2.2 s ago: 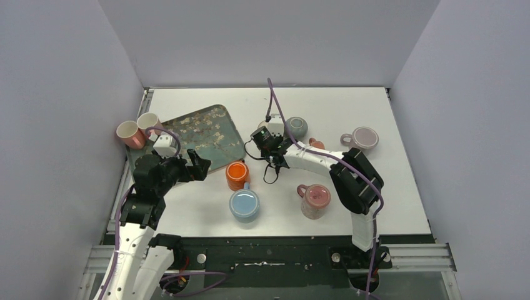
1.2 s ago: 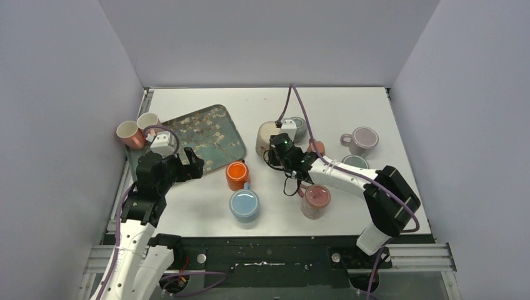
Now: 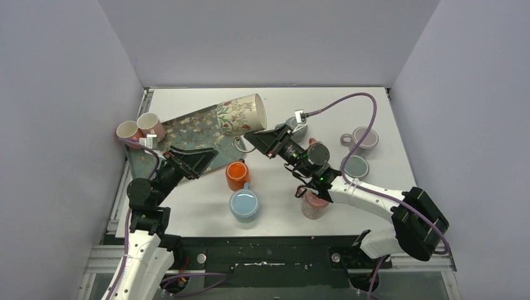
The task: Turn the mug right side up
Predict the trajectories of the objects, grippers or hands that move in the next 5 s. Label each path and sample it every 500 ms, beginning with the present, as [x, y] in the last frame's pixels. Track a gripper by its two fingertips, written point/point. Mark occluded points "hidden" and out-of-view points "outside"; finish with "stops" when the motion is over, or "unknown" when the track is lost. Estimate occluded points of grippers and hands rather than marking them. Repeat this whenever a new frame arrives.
cream floral mug with green interior: [241, 115] [237, 114] [232, 113] [230, 113] [233, 116] [230, 118] [211, 111] [192, 117] [179, 120] stops
robot's left gripper: [214, 149]/[217, 150] [222, 145]/[221, 147] [234, 140]/[232, 141] [232, 135]/[232, 135] [233, 138]/[233, 138] [228, 137]/[229, 137] [207, 127]/[209, 126] [188, 129]/[191, 128] [179, 124]/[181, 124] stops
robot's right gripper: [246, 135]/[246, 135] [236, 136]/[237, 136] [235, 136]/[235, 136] [236, 135]/[236, 135] [239, 141]/[240, 139] [254, 152]/[261, 147] [266, 158]/[280, 151] [270, 163]/[286, 157] [271, 163]/[287, 157] stops

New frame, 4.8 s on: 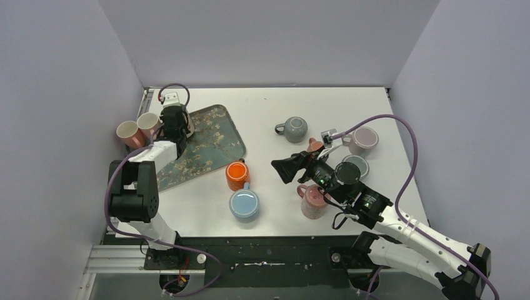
pink patterned mug: [315, 201] [315, 201] [315, 201] [315, 201] [315, 201] [315, 201] [315, 201] [315, 203] [308, 199] [292, 184] [283, 171]
robot's left gripper: [177, 125]/[179, 124] [176, 123]/[178, 123] [173, 124]/[178, 123] [172, 120]/[183, 117] [174, 109]/[197, 104] [191, 157]/[211, 156] [196, 157]/[216, 160] [199, 159]/[219, 163] [198, 159]/[218, 162] [200, 159]/[220, 161] [212, 155]/[227, 158]
robot's right gripper: [273, 161]/[291, 155] [274, 161]/[292, 155] [277, 160]/[295, 155] [279, 161]/[299, 158] [284, 174]/[307, 171] [290, 179]/[310, 174] [296, 183]/[304, 179] [301, 193]/[304, 191] [294, 187]/[297, 186] [286, 176]/[288, 174] [280, 168]/[283, 166]

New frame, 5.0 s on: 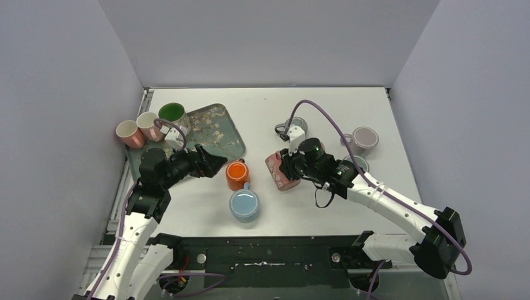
pink patterned mug: [282, 170] [271, 164] [266, 159] [265, 160] [264, 161] [264, 162] [252, 149] [239, 135] [224, 123] [209, 114] [202, 111]
robot's left gripper: [211, 155]/[227, 158] [224, 154]/[232, 150] [232, 152]/[237, 139] [245, 165]/[252, 152] [251, 168]/[257, 159] [252, 165]/[254, 163] [252, 156]/[254, 155] [240, 143]/[242, 143] [224, 125]/[227, 125] [207, 114]/[210, 114] [205, 109]/[208, 109]
robot's right gripper: [280, 168]/[283, 166] [267, 166]/[270, 163] [263, 162]/[265, 160] [257, 167]/[259, 164] [253, 171]/[255, 168] [252, 173]/[254, 169] [253, 172]/[269, 154] [270, 172]/[294, 151] [270, 179]/[292, 158] [269, 185]/[290, 164] [267, 188]/[287, 167]

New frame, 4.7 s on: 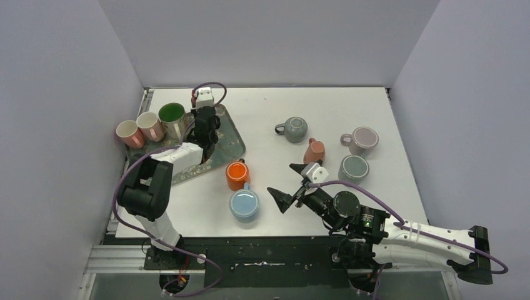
robot's left gripper: [205, 110]/[207, 110] [203, 112]/[206, 111] [198, 112]/[203, 111] [197, 109]/[207, 107] [196, 97]/[219, 93] [194, 123]/[217, 120] [205, 152]/[226, 152] [255, 128]/[267, 137] [265, 122]/[276, 131] [234, 122]/[251, 131] [224, 144]/[241, 153]
robot's right gripper: [268, 187]/[288, 166] [266, 188]/[286, 168] [266, 189]/[287, 169] [265, 188]/[285, 168] [262, 174]/[287, 161] [266, 171]/[292, 162] [270, 177]/[295, 168] [280, 175]/[304, 166] [284, 174]/[309, 166] [300, 149]/[325, 147] [303, 140]/[321, 140]

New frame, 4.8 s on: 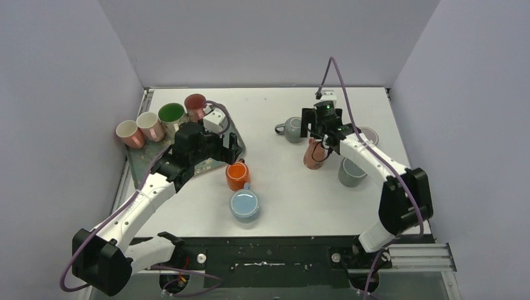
small terracotta mug: [315, 153] [309, 162] [302, 171] [298, 176] [296, 179] [291, 177] [282, 169] [279, 157] [274, 149] stops
robot's left gripper: [224, 139]/[242, 148] [222, 142]/[240, 152] [218, 141]/[237, 150] [212, 141]/[232, 150] [206, 140]/[227, 149] [206, 142]/[229, 148] [225, 145]/[243, 151] [239, 148]/[252, 145] [251, 153]/[259, 145] [256, 159]/[261, 149] [259, 161]/[262, 154]
robot's right gripper: [305, 131]/[325, 131] [293, 154]/[310, 152] [294, 161]/[300, 159] [286, 167]/[290, 165] [287, 168]/[291, 166] [282, 169]/[284, 168] [276, 162]/[278, 161] [277, 156]/[279, 154] [270, 152]/[272, 150] [261, 161]/[263, 158] [260, 161]/[262, 159]

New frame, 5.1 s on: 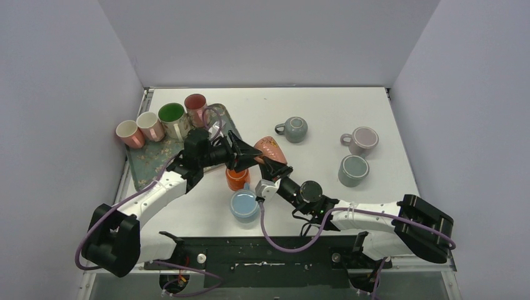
small terracotta mug: [271, 151] [271, 150] [262, 134] [239, 117] [221, 113] [217, 112] [217, 111] [218, 109] stops
robot's left gripper: [260, 161]/[262, 154] [264, 157]/[264, 156] [262, 142]/[263, 141] [240, 123]/[242, 122] [223, 120]/[224, 120] [222, 124]/[224, 124] [222, 122]/[224, 122] [219, 120]/[225, 120] [219, 116]/[225, 116] [218, 112]/[228, 111] [219, 98]/[237, 96]
robot's right gripper: [260, 161]/[262, 159] [259, 162]/[262, 159] [264, 160]/[284, 145] [274, 161]/[299, 148] [274, 165]/[298, 151] [273, 166]/[297, 152] [272, 167]/[296, 153] [271, 168]/[295, 154] [270, 169]/[294, 155] [270, 170]/[294, 157] [268, 175]/[291, 164]

